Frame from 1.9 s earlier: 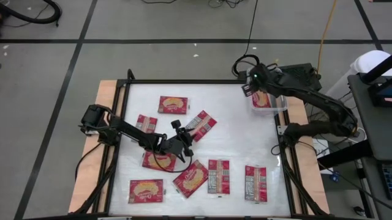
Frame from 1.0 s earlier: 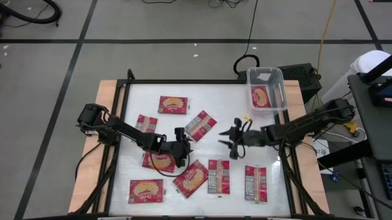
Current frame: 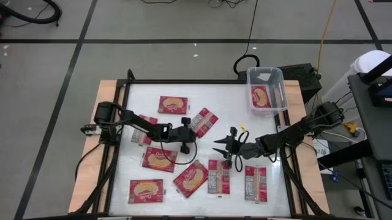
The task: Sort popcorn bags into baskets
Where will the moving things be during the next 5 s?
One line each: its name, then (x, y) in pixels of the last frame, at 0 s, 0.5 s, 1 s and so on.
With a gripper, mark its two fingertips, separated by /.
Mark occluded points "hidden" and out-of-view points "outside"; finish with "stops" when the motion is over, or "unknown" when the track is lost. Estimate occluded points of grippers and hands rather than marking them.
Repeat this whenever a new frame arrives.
red popcorn bag with tan stripe: (203, 123) (201, 123) (201, 123) (205, 121) (208, 124) (208, 128) (205, 132) (204, 135) (203, 137) (206, 132) (224, 110)
robot's left gripper: (196, 134)/(196, 135) (196, 122)/(196, 122) (193, 121)/(193, 121) (197, 118)/(197, 118) (203, 120)/(203, 120) (205, 135)/(205, 135) (207, 144)/(207, 144) (208, 146)/(208, 146) (207, 148)/(207, 149) (202, 141)/(203, 149) (196, 135)/(198, 140)
robot's right gripper: (212, 147)/(213, 141) (214, 137)/(216, 132) (210, 132)/(212, 126) (210, 129)/(213, 124) (208, 132)/(211, 129) (209, 132)/(213, 131) (209, 134)/(213, 134) (207, 136)/(210, 136) (205, 135)/(206, 135) (208, 132)/(208, 132) (224, 112)/(224, 112)

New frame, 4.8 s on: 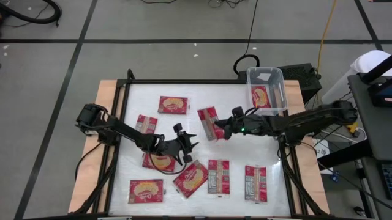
red popcorn bag with tan stripe: (211, 123) (243, 91) (263, 77) (264, 80) (264, 85) (264, 88) (262, 96) stops
robot's left gripper: (197, 136)/(199, 142) (197, 135)/(199, 140) (197, 136)/(199, 140) (197, 133)/(199, 138) (197, 133)/(199, 138) (197, 133)/(200, 138) (197, 133)/(200, 138) (197, 132)/(200, 136) (195, 128)/(198, 133) (190, 112)/(193, 116) (188, 106)/(190, 110)
robot's right gripper: (215, 121)/(215, 121) (244, 92)/(244, 92) (267, 78)/(267, 78) (263, 82)/(264, 82) (266, 84)/(266, 84) (267, 86)/(267, 86) (263, 87)/(268, 86) (258, 86)/(263, 85) (259, 91)/(264, 90) stops

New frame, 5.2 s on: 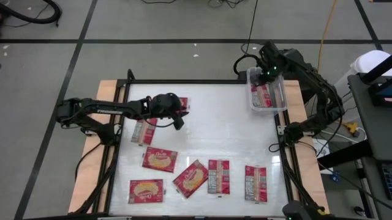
robot's right gripper: (259, 84)/(263, 82) (265, 84)/(268, 81) (262, 91)/(265, 87) (266, 102)/(269, 98) (262, 102)/(268, 97) (260, 105)/(266, 100) (263, 104)/(263, 104) (263, 98)/(263, 98) (264, 94)/(264, 94) (262, 95)/(262, 95) (261, 94)/(261, 94)

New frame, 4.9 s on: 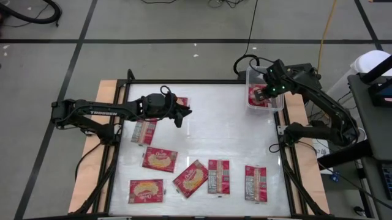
robot's right gripper: (261, 94)/(261, 94) (259, 88)/(259, 88) (257, 95)/(257, 95) (258, 101)/(264, 99) (260, 97)/(267, 93) (264, 97)/(269, 93) (263, 105)/(270, 99) (264, 104)/(267, 102) (265, 103)/(265, 103) (266, 98)/(266, 98) (264, 95)/(264, 95)

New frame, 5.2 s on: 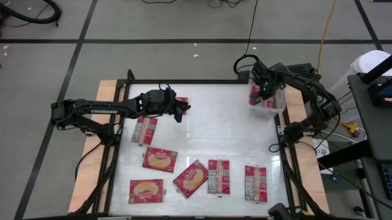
robot's right gripper: (264, 99)/(265, 98) (261, 101)/(268, 97) (260, 103)/(265, 99) (262, 109)/(265, 105) (262, 106)/(262, 106) (262, 102)/(262, 102) (262, 96)/(262, 96) (263, 82)/(263, 82) (258, 77)/(258, 77) (261, 90)/(261, 90) (260, 99)/(262, 96)

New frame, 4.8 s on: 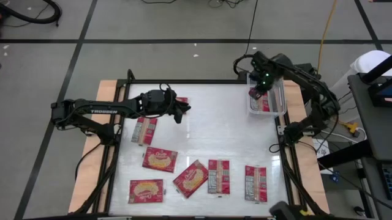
robot's right gripper: (260, 94)/(261, 93) (259, 104)/(264, 100) (258, 107)/(263, 102) (259, 104)/(259, 104) (260, 99)/(260, 99) (261, 97)/(261, 97) (255, 94)/(256, 92) (251, 92)/(253, 86) (249, 93)/(252, 87) (250, 96)/(255, 88) (251, 97)/(256, 89)

